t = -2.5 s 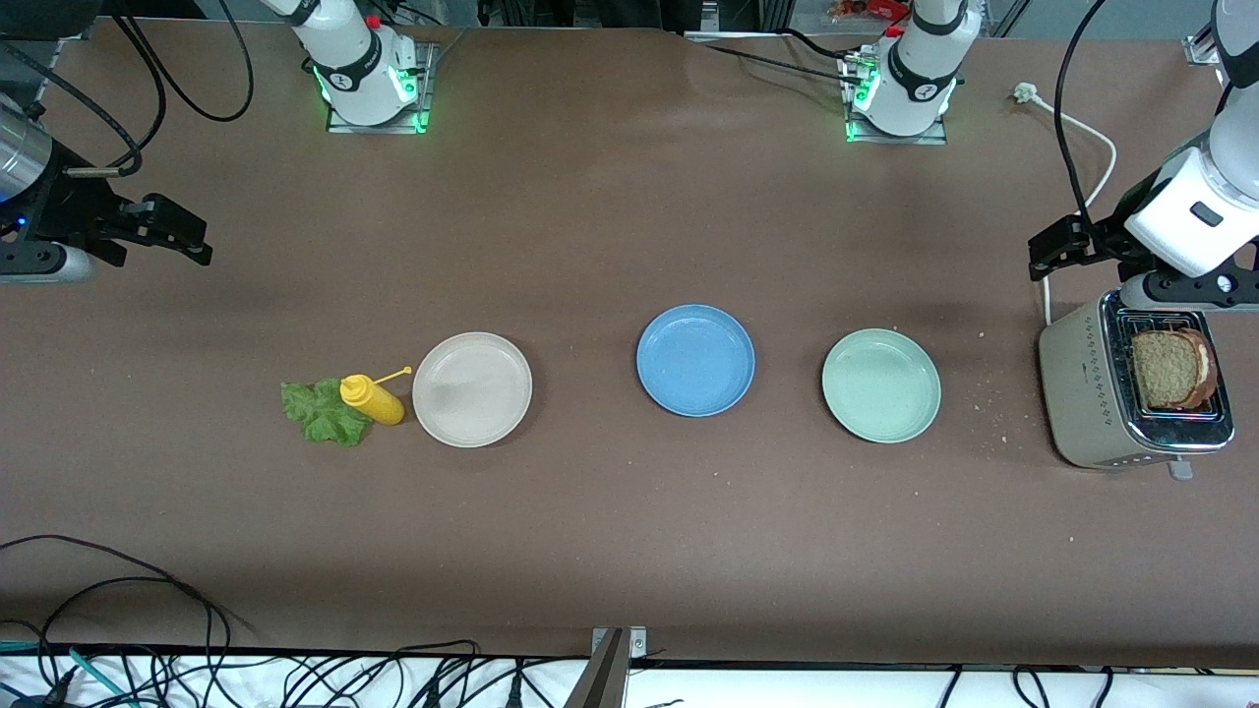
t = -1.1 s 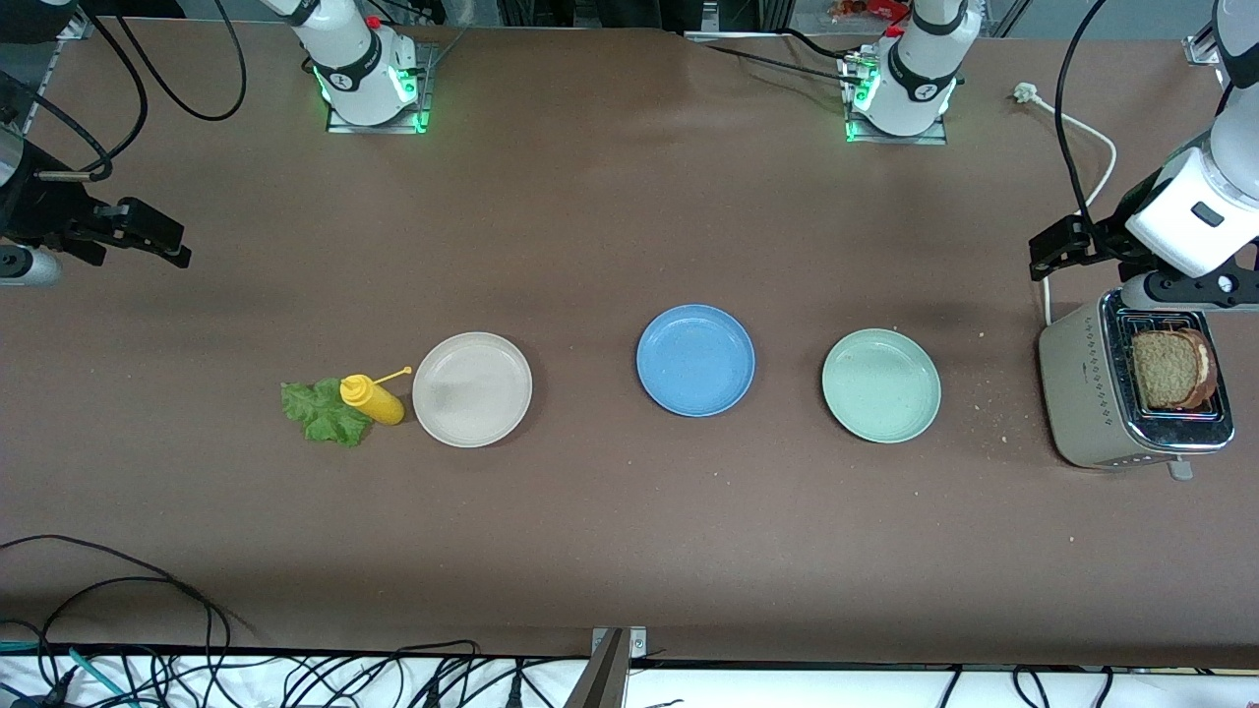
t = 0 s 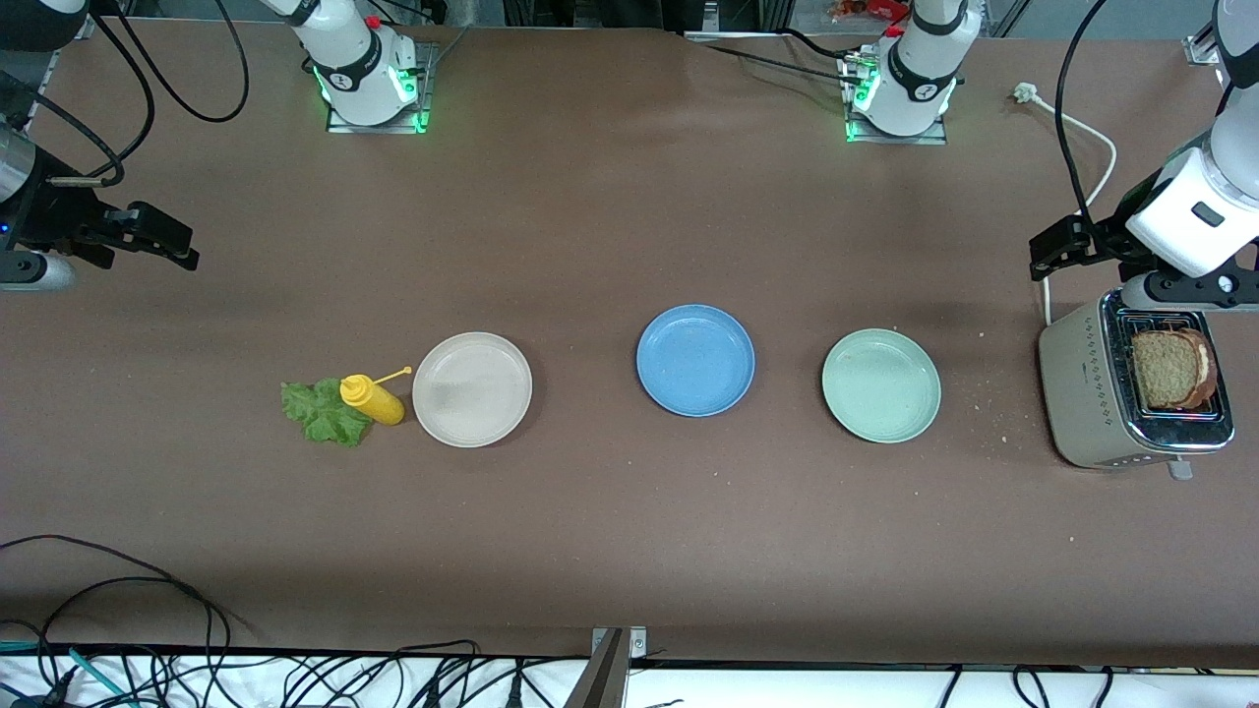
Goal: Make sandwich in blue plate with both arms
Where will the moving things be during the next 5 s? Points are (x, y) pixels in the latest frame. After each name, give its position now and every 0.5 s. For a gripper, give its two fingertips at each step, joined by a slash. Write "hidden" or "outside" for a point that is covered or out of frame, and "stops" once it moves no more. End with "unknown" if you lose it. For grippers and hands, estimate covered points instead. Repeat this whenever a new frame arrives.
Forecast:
robot's left gripper: (1036, 272)/(1117, 273) (1036, 272)/(1117, 273) (1036, 272)/(1117, 273) (1036, 272)/(1117, 273) (1036, 272)/(1117, 273) (1036, 272)/(1117, 273) (1036, 272)/(1117, 273) (1036, 272)/(1117, 273) (1036, 272)/(1117, 273) (1036, 272)/(1117, 273) (1075, 287)/(1154, 285)

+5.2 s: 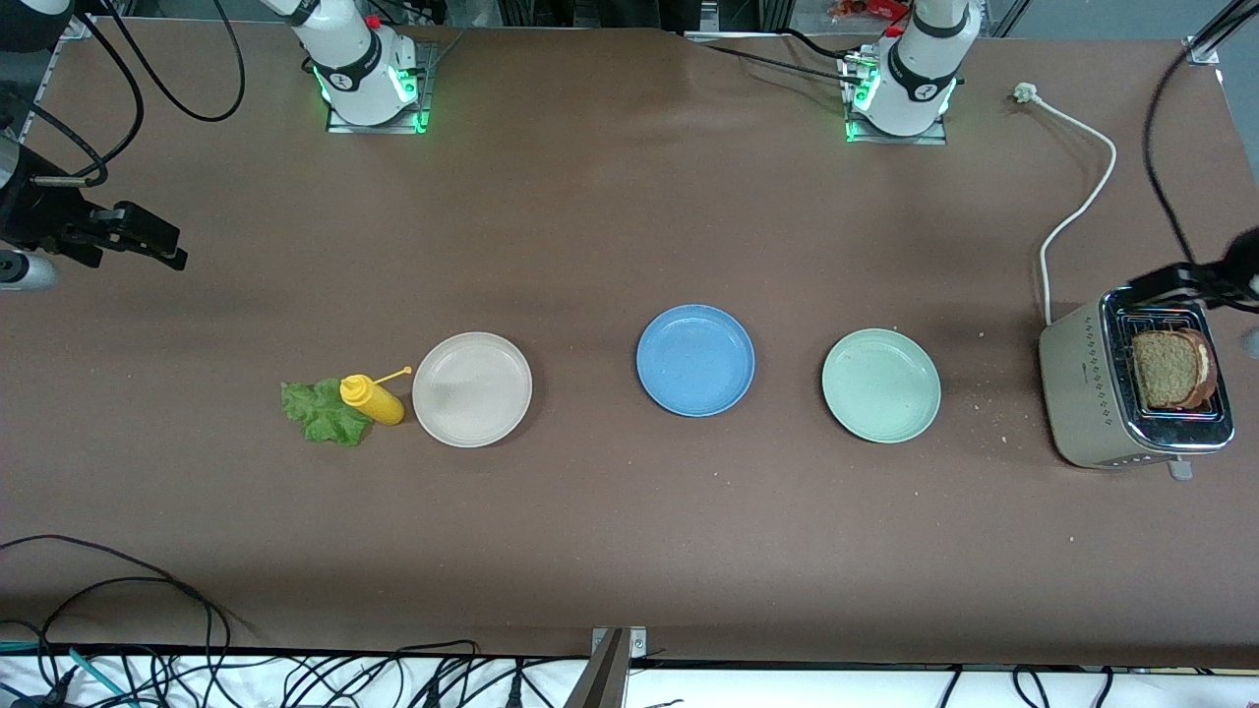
bread slice: (1168, 368) (1168, 368) (1168, 368) (1167, 368) (1157, 368) (1152, 368) (1176, 358) (1077, 340) (916, 324) (789, 344) (750, 371)
robot's left gripper: (1123, 303)/(1200, 300) (1199, 340)/outside (1162, 352)/(1213, 355) (1153, 353)/(1200, 355) (1146, 353)/(1180, 353) (1155, 353)/(1162, 353) (1190, 339)/(1199, 340) (1144, 308)/(1150, 309) (927, 286)/(932, 289) (815, 337)/(819, 339) (778, 362)/(779, 364)

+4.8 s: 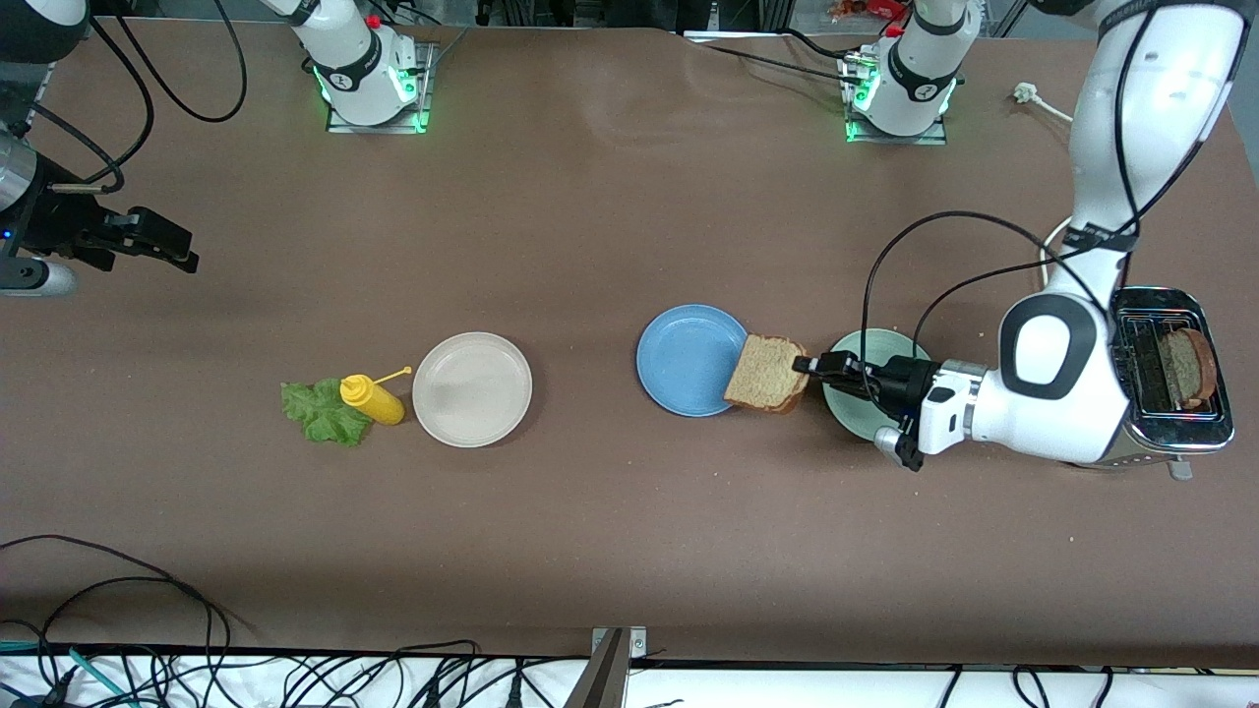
bread slice: (767, 374) (726, 367) (700, 361) (702, 360) (735, 373) stops
robot's left gripper: (794, 362)/(796, 364) (760, 356)/(761, 358) (723, 343)/(724, 345) (737, 344)/(743, 361) (775, 343)/(792, 379) (781, 342)/(801, 377) (833, 350)/(873, 387) (884, 325)/(943, 360) (941, 283)/(1011, 311) (984, 270)/(1061, 292) (1007, 262)/(1088, 282)
robot's right gripper: (113, 264)/(191, 266) (113, 269)/(189, 272) (99, 267)/(176, 271) (97, 259)/(173, 264) (105, 262)/(181, 266) (121, 278)/(195, 282) (131, 318)/(201, 316) (133, 326)/(202, 325) (164, 360)/(229, 358) (187, 400)/(246, 394) (243, 422)/(294, 416)

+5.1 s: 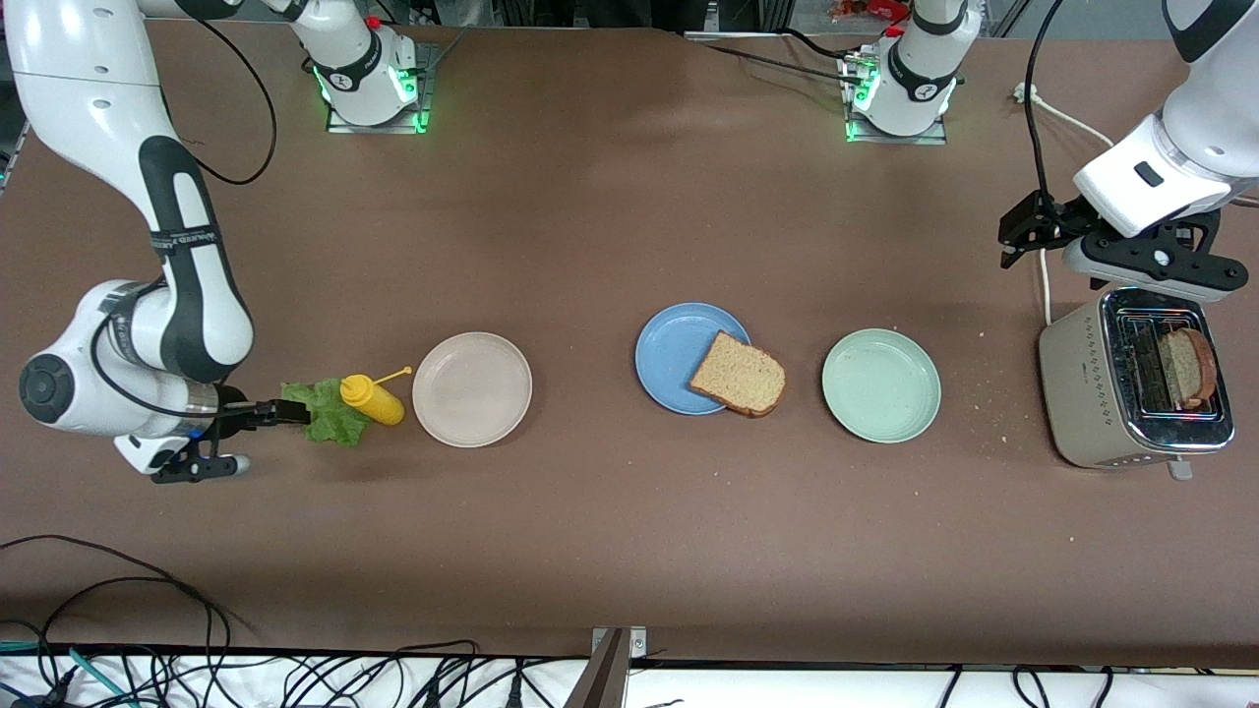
green lettuce leaf: (325, 411) (325, 411) (323, 410) (317, 404) (311, 398) (300, 377) (284, 344) (407, 334) (519, 333) (618, 338) (713, 342)
robot's right gripper: (251, 423)/(301, 418) (282, 436)/(331, 429) (301, 436)/(338, 431) (319, 438)/(322, 437) (311, 430)/(313, 430) (279, 407)/(281, 407) (269, 371)/(270, 370) (379, 362)/(381, 361) (512, 354)/(514, 353) (631, 350)/(633, 350) (692, 357)/(694, 358)

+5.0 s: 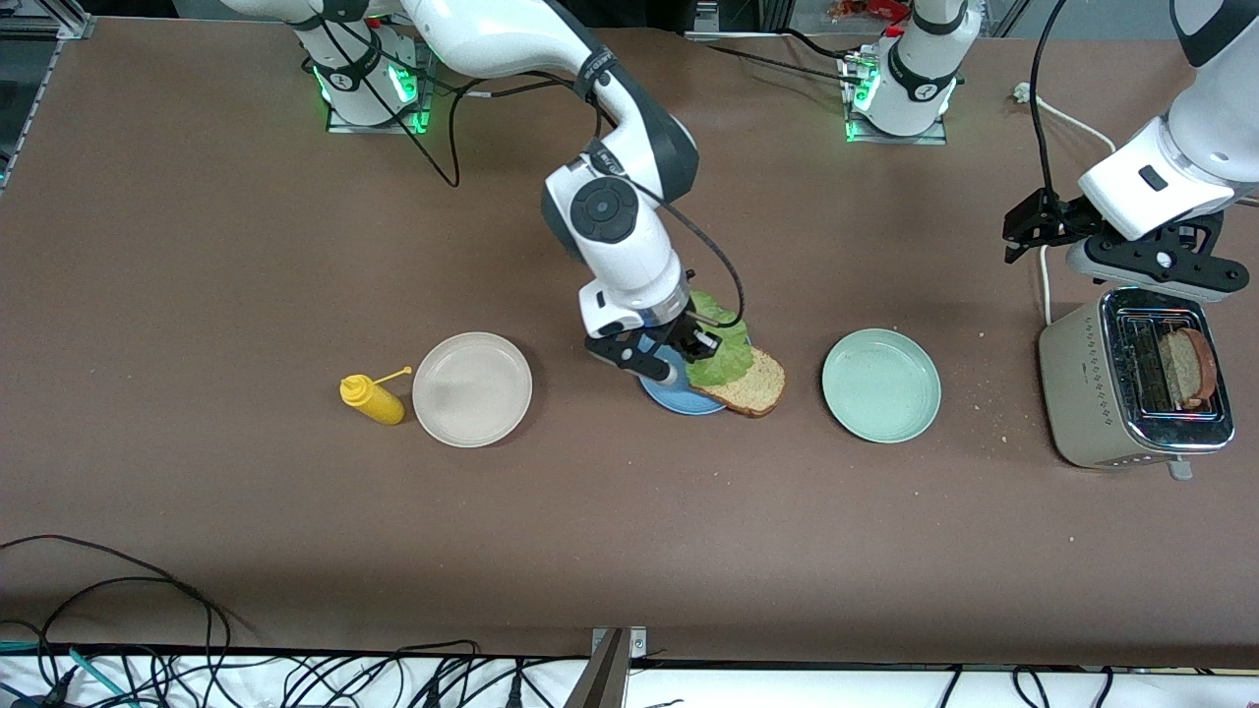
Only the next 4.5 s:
green lettuce leaf: (712, 342) (721, 346) (715, 358) (701, 366) (702, 368) (696, 371) stops
robot's left gripper: (1011, 256)/(1092, 275) (1022, 259)/(1103, 277) (1022, 260)/(1102, 278) (1022, 261)/(1103, 279) (1022, 263)/(1103, 281) (1022, 263)/(1103, 281) (1021, 263)/(1102, 281) (1036, 268)/(1117, 284) stops
robot's right gripper: (690, 358)/(692, 358) (705, 361)/(706, 362) (695, 369)/(696, 370) (675, 375)/(677, 376) (665, 373)/(694, 382) (649, 372)/(699, 385) (594, 390)/(648, 401) (448, 389)/(509, 389) (303, 393)/(364, 375) (270, 403)/(314, 357)

